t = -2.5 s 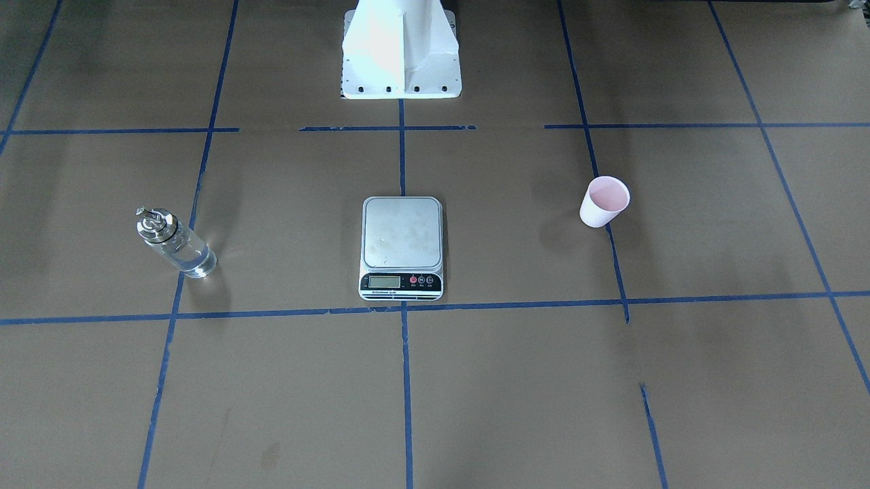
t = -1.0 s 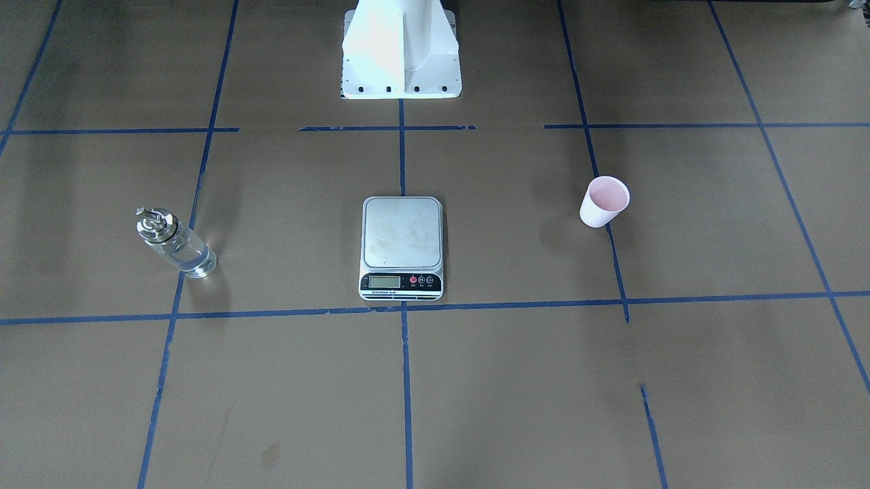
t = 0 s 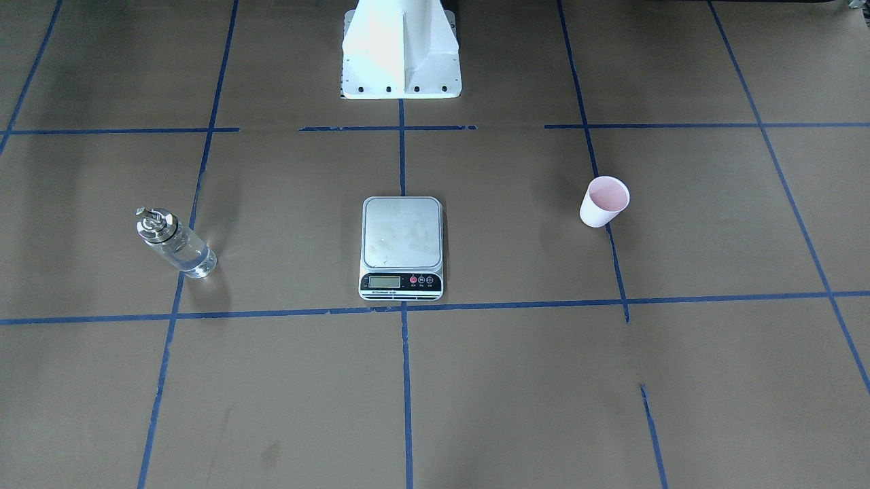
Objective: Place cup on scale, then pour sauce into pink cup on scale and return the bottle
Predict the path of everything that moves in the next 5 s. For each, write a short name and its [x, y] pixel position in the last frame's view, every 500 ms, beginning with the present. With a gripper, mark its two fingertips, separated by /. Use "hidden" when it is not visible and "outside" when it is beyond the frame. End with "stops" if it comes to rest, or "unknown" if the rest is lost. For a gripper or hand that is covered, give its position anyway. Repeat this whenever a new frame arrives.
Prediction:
pink cup: [604, 201] [604, 201] [604, 201] [604, 201] [604, 201] [604, 201] [579, 196] [530, 186] [474, 187] [415, 206] [409, 212]
right gripper: outside outside [707, 147]/[756, 156] [690, 154]/[735, 162] [659, 168]/[695, 173] [628, 182]/[656, 183] [590, 185]/[610, 185] [545, 178]/[558, 179] [492, 180]/[500, 181] [433, 201]/[442, 201] [422, 207]/[438, 207]

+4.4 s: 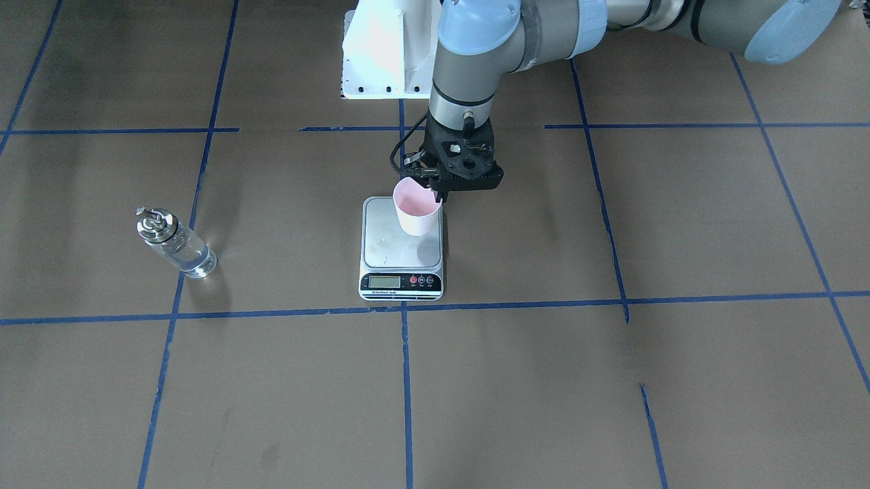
pink cup: [416, 205] [411, 211] [405, 216] stops
left gripper: outside outside outside outside outside [0, 166]/[42, 158] [26, 172]/[71, 164] [77, 184]/[128, 178] [128, 197]/[185, 191] [141, 200]/[200, 195] [143, 201]/[202, 196]
right gripper: [435, 200]/[443, 200] [425, 206]/[439, 206] [414, 213]/[435, 213] [415, 209]/[446, 211] [448, 177]/[502, 184] [565, 171]/[635, 184] outside outside outside outside outside

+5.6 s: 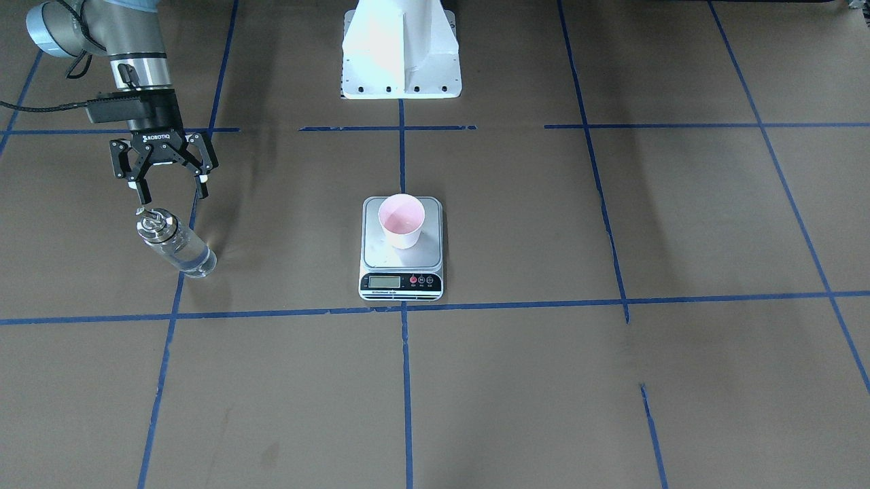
left gripper: [145, 202]/[205, 197] [144, 210]/[204, 207] [146, 218]/[207, 216] [148, 227]/[210, 225] [149, 235]/[211, 232] [147, 240]/[209, 238] [147, 246]/[209, 244] [150, 253]/[212, 251] [151, 257]/[211, 255] [152, 259]/[207, 258] [152, 258]/[202, 257]

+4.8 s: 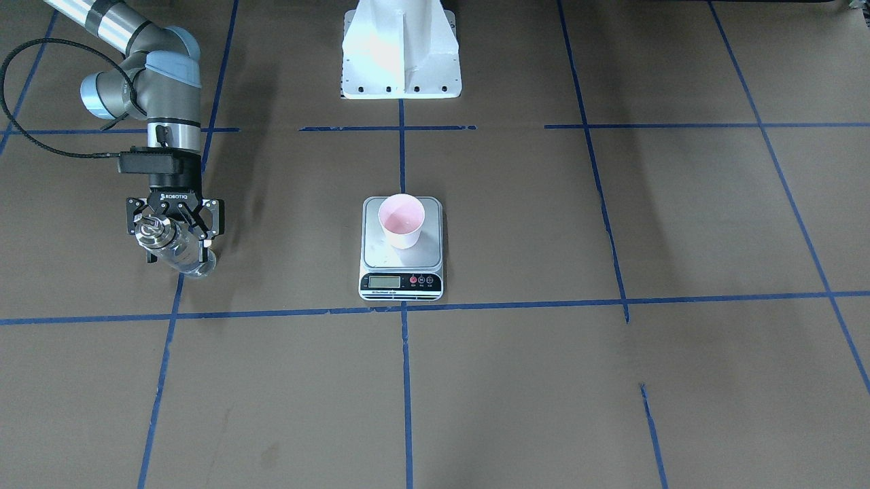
clear bottle with metal spout: [177, 244] [175, 236] [176, 222] [181, 212] [187, 206] [195, 201] [223, 202] [252, 204] [271, 207] [288, 212] [299, 211]
left gripper: [152, 261]/[204, 259] [151, 254]/[200, 253] [153, 242]/[202, 240] [158, 233]/[209, 230] [163, 228]/[216, 226] [169, 224]/[224, 222] [201, 219]/[248, 223] [233, 214]/[272, 225] [255, 216]/[289, 229] [276, 220]/[304, 232] [290, 218]/[312, 232]

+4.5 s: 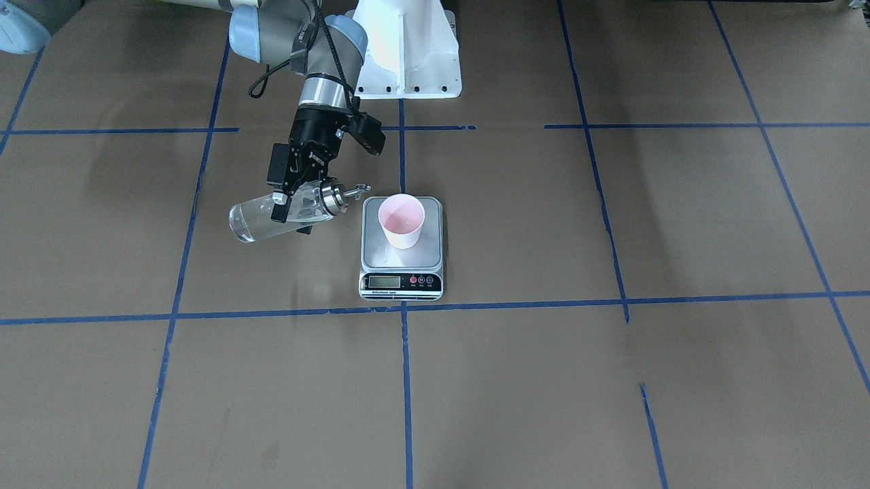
clear bottle with metal spout: [290, 212] [299, 210] [309, 209] [312, 213] [315, 216] [314, 216] [313, 217] [311, 217] [311, 217] [305, 212] [305, 200]
left gripper: [277, 220]/[304, 232] [291, 218]/[313, 232] [303, 216]/[321, 231] [308, 221]/[320, 236] [312, 225]/[320, 240] [312, 226]/[319, 241] [311, 226]/[318, 241] [310, 227]/[317, 242] [309, 226]/[318, 242] [301, 220]/[314, 236] [296, 208]/[317, 223]

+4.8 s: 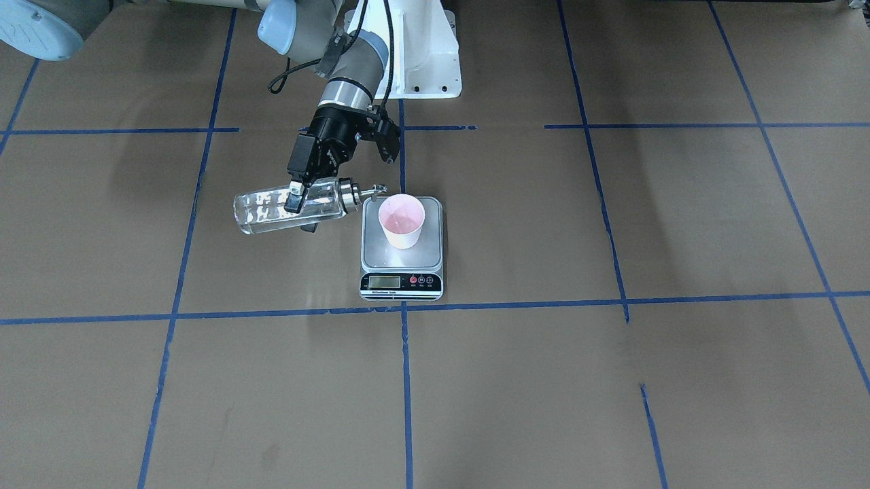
clear bottle with metal spout: [298, 205] [316, 191] [334, 178] [330, 170] [306, 169] [280, 168] [239, 182] [202, 195] [196, 199] [191, 204] [186, 208]
left gripper: [291, 212]/[309, 230] [304, 202]/[332, 213] [316, 192]/[355, 197] [310, 188]/[354, 187] [286, 188]/[332, 185] [261, 190]/[309, 183] [220, 203]/[266, 195] [184, 215]/[228, 207] [179, 219]/[222, 212] [173, 223]/[216, 216] [168, 227]/[211, 220]

